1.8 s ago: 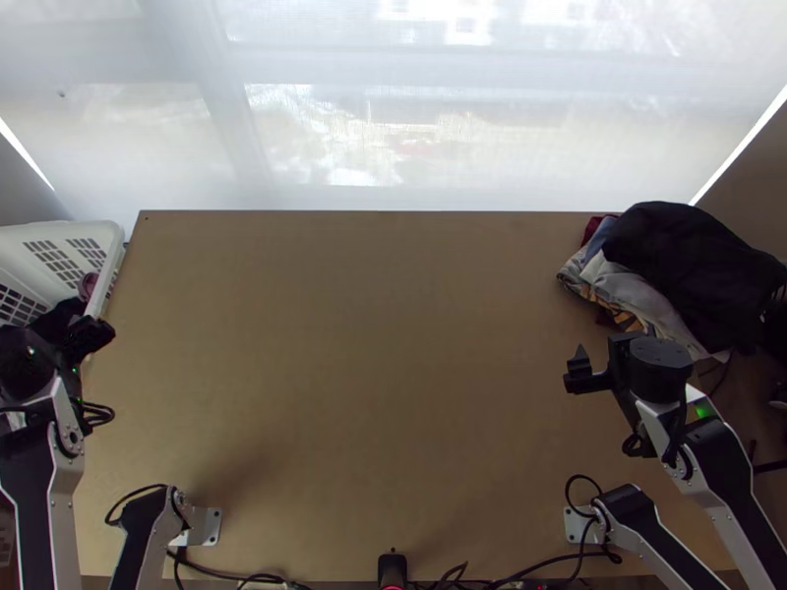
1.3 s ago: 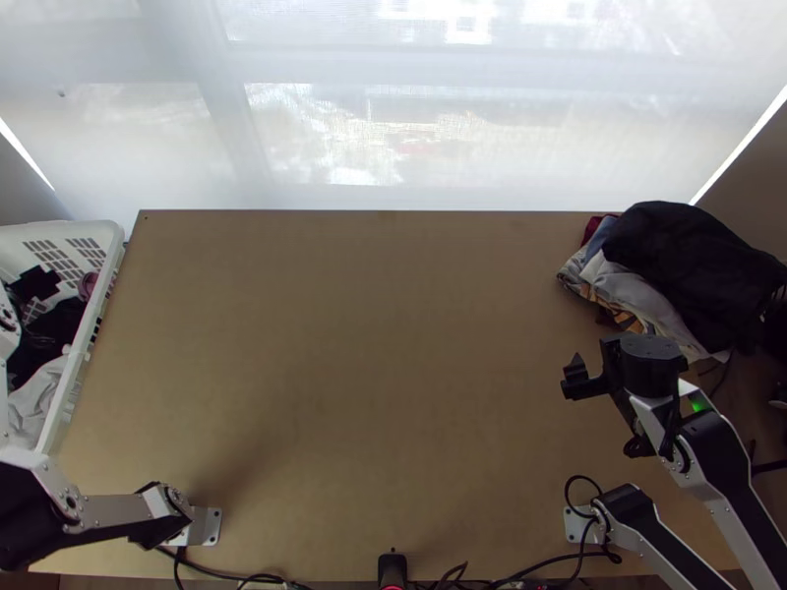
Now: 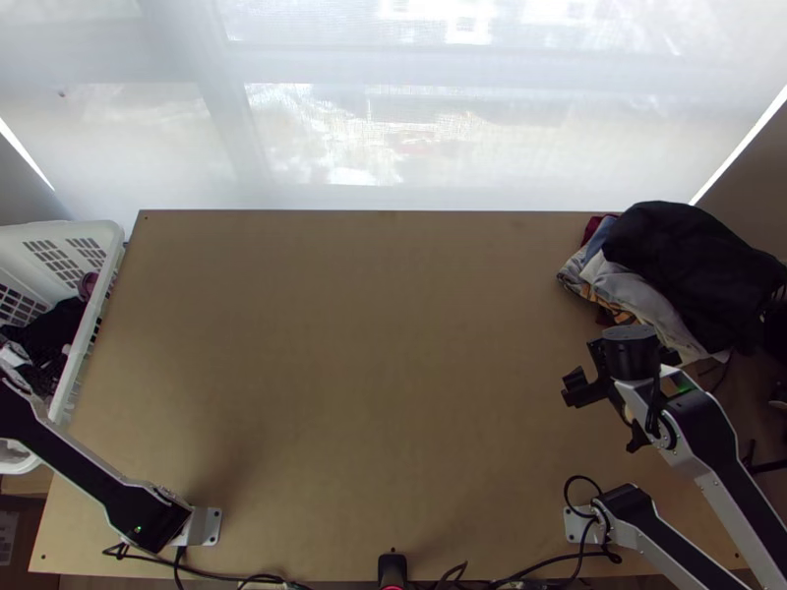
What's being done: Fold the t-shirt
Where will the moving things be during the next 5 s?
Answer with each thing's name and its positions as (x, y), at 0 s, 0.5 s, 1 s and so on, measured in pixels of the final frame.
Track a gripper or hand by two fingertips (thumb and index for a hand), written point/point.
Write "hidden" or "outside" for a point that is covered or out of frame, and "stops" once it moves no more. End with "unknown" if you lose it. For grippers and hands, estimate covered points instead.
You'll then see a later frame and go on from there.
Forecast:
white t-shirt: (32, 403) (28, 396) (25, 364) (44, 314) (163, 235) (316, 297) (396, 371) (416, 411) stops
robot's left gripper: (33, 402)/(61, 377) (60, 396)/(61, 395) outside outside (76, 153)/(78, 152) (310, 252)/(312, 253) (452, 378)/(455, 382) (456, 390)/(483, 435) (335, 316)/(370, 348) (269, 317)/(308, 341) (261, 328)/(299, 351)
robot's right gripper: (576, 367)/(625, 346) (576, 371)/(625, 349) (575, 372)/(624, 351) (577, 378)/(627, 357) (579, 386)/(628, 367) (581, 384)/(631, 366) (587, 380)/(639, 363) (584, 367)/(635, 348) (519, 345)/(561, 314) (432, 370)/(458, 330) (413, 385)/(431, 353)

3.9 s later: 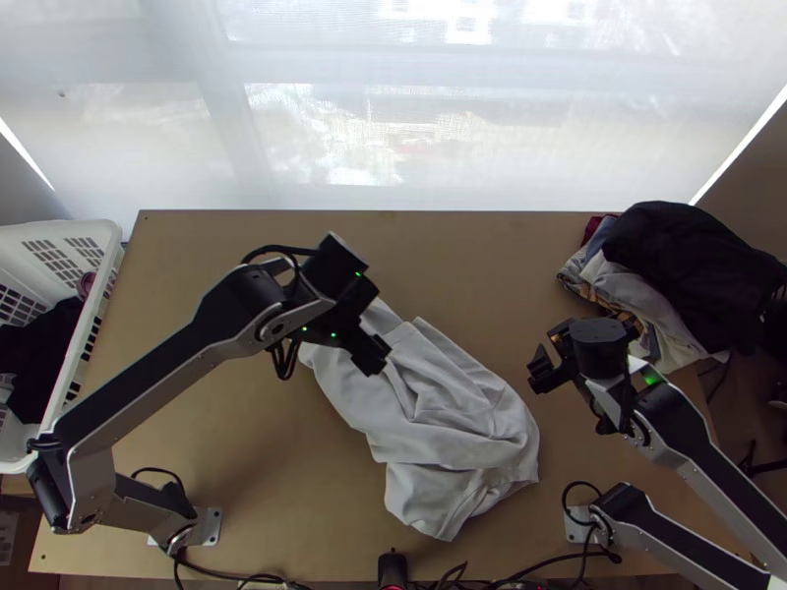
white t-shirt: (416, 411) (416, 411) (416, 411) (414, 408) (408, 384) (406, 297) (399, 202) (363, 229) (357, 243) (359, 241) (363, 240)
robot's left gripper: (358, 325)/(391, 359) (276, 314)/(315, 338) (260, 328)/(298, 351) (264, 327)/(302, 352) (265, 326)/(302, 352) (261, 328)/(299, 354) (260, 330)/(298, 356) (254, 325)/(293, 349) (263, 321)/(301, 348) (280, 314)/(317, 340) (300, 312)/(322, 328)
robot's right gripper: (538, 345)/(583, 317) (444, 365)/(473, 325) (413, 386)/(434, 348) (414, 365)/(415, 364) (404, 297)/(405, 296) (418, 166)/(418, 166) (376, 54)/(376, 53) (333, 15)/(334, 14) (320, 50)/(321, 49) (321, 75)/(322, 74) (336, 66)/(336, 65)

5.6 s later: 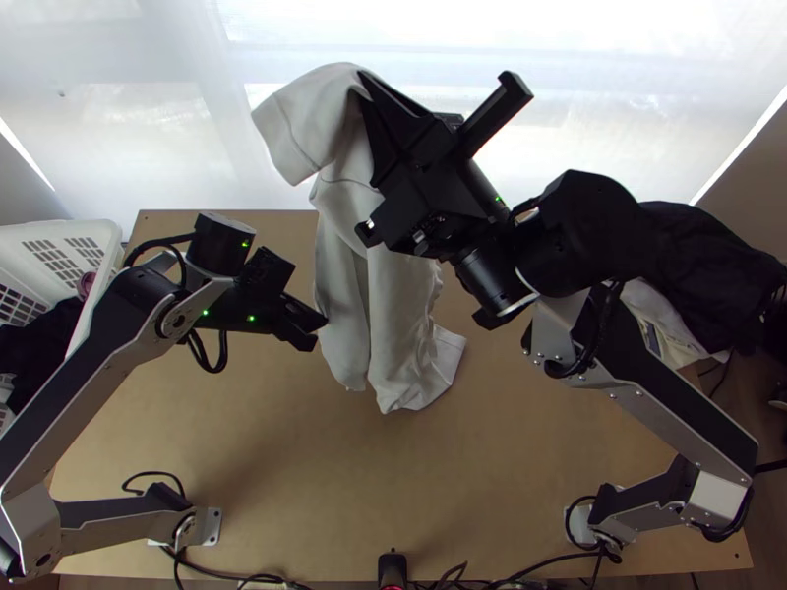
white t-shirt: (368, 240) (368, 240) (369, 241) (369, 241) (341, 221) (306, 197) (271, 186) (236, 197) (246, 221) (364, 287) (387, 318)
robot's left gripper: (322, 321)/(327, 325) (312, 324)/(333, 339) (332, 334)/(346, 343) (334, 330)/(334, 330) (275, 270)/(275, 270) (131, 152)/(131, 152) outside outside outside (195, 202)/(195, 202) (305, 210)/(305, 210)
robot's right gripper: (344, 66)/(345, 65) (343, 69)/(344, 68) (344, 70)/(344, 69) (346, 74)/(346, 73) (387, 61)/(388, 60) (452, 30)/(453, 29) outside outside outside (482, 145)/(483, 144) (509, 183)/(509, 183)

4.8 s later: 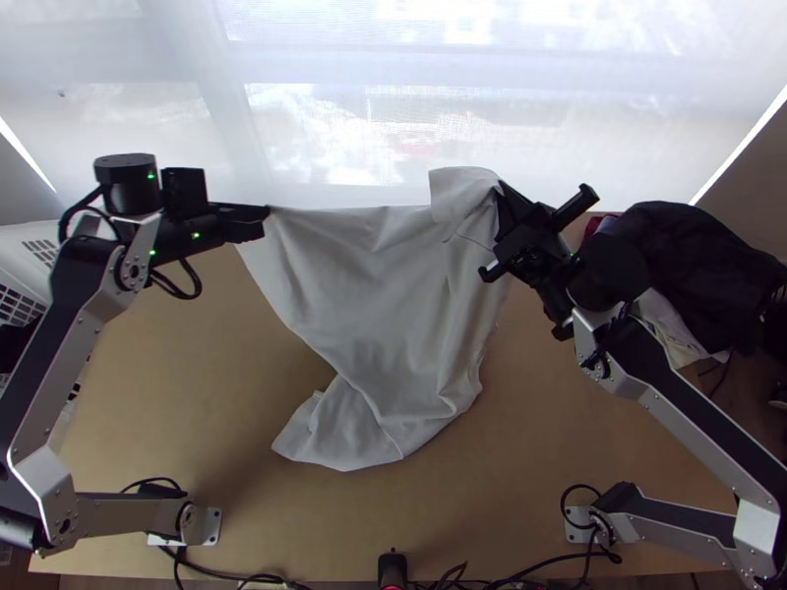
white t-shirt: (384, 315) (393, 323) (401, 329) (401, 329) (401, 329) (401, 329) (400, 327) (398, 325) (396, 323) (393, 322) (393, 301)
robot's left gripper: (269, 212)/(269, 212) (334, 200)/(335, 200) (280, 212)/(308, 214) (288, 235)/(315, 239) (302, 244)/(324, 249) (314, 254)/(316, 254) (301, 225)/(301, 225) (282, 219)/(282, 219) (278, 222)/(278, 222) (269, 225)/(269, 225) (248, 213)/(248, 213)
robot's right gripper: (492, 177)/(492, 176) (524, 186)/(524, 186) (516, 219)/(552, 189) (491, 260)/(530, 223) (471, 272)/(508, 231) (436, 299)/(467, 252) (367, 393)/(374, 340) (321, 464)/(316, 411) (324, 484)/(318, 440) (324, 446)/(324, 445) (373, 359)/(373, 359)

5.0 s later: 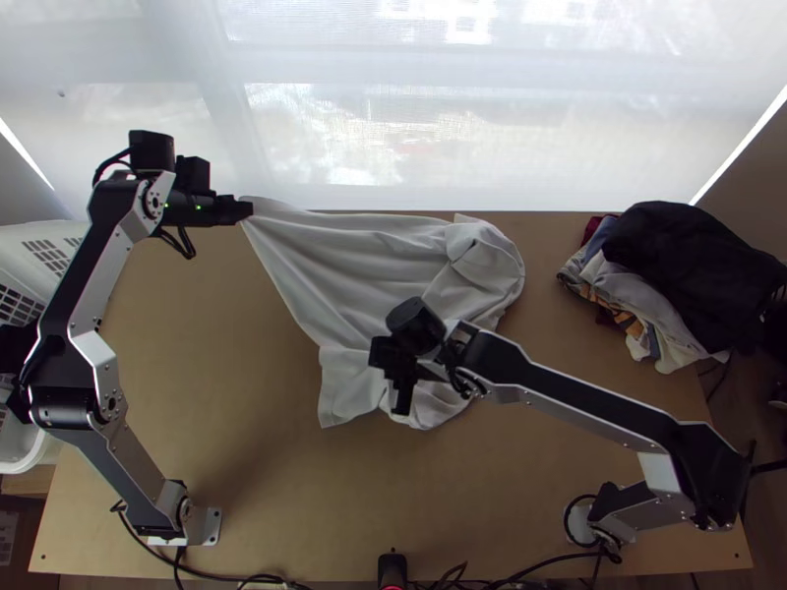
white t-shirt: (393, 301) (393, 288) (404, 284) (427, 287) (435, 271) (419, 239) (382, 230) (419, 234) (448, 242) (444, 273) (428, 294)
robot's left gripper: (248, 213)/(248, 213) (224, 202)/(224, 202) (209, 245)/(209, 245) (274, 291)/(274, 291) (251, 256)/(251, 256) (187, 175)/(187, 175) (54, 110)/(54, 110) outside outside outside (165, 167)/(165, 167)
robot's right gripper: (373, 359)/(373, 359) (465, 267)/(465, 267) (528, 238)/(528, 238) (537, 236)/(537, 236) (581, 208)/(581, 208) (622, 157)/(622, 157) (736, 71)/(736, 71) outside outside outside (666, 89)/(666, 89)

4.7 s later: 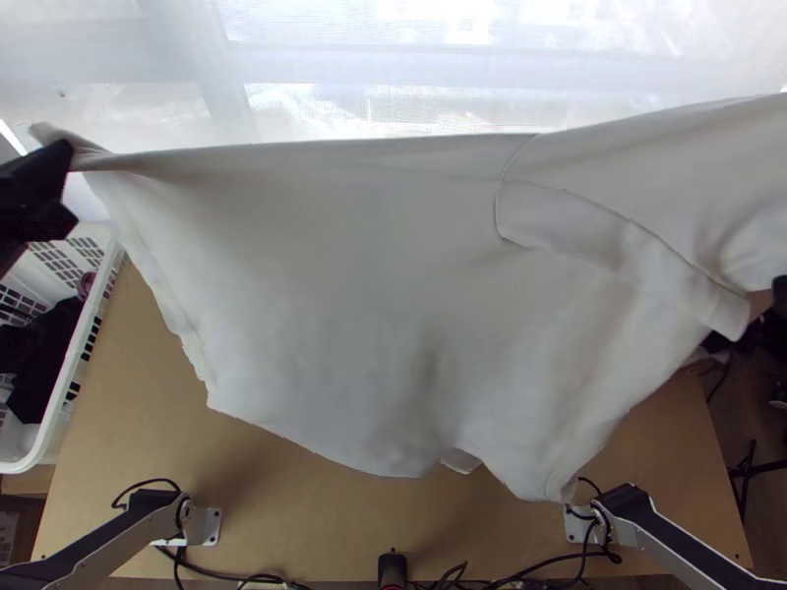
white t-shirt: (443, 285) (418, 300) (392, 315) (376, 303) (368, 292) (371, 296) (370, 299) (370, 309) (370, 318) (368, 322) (366, 324)
hand on the left: outside outside outside (261, 588)/(226, 578) (295, 578)/(261, 557) (304, 575)/(289, 559) (295, 584)/(285, 570) outside outside outside outside
hand on the right: outside outside (491, 588)/(499, 575) (468, 588)/(491, 560) (459, 582)/(485, 550) (469, 588)/(487, 558) outside outside outside outside outside
robot's left gripper: (69, 141)/(69, 141) (203, 182)/(203, 182) (248, 202)/(248, 202) (239, 182)/(239, 182) (243, 174)/(243, 174) (269, 178)/(269, 178) (263, 192)/(263, 192) (262, 196)/(262, 196) (254, 222)/(254, 222) (255, 252)/(255, 252) (238, 277)/(262, 274)
robot's right gripper: outside (583, 117)/(583, 117) (512, 146)/(512, 146) (498, 129)/(498, 129) (488, 122)/(488, 122) (489, 126)/(489, 126) (491, 145)/(491, 145) (496, 173)/(496, 173) (491, 219)/(491, 219) (485, 260)/(485, 260) (467, 284)/(498, 264)

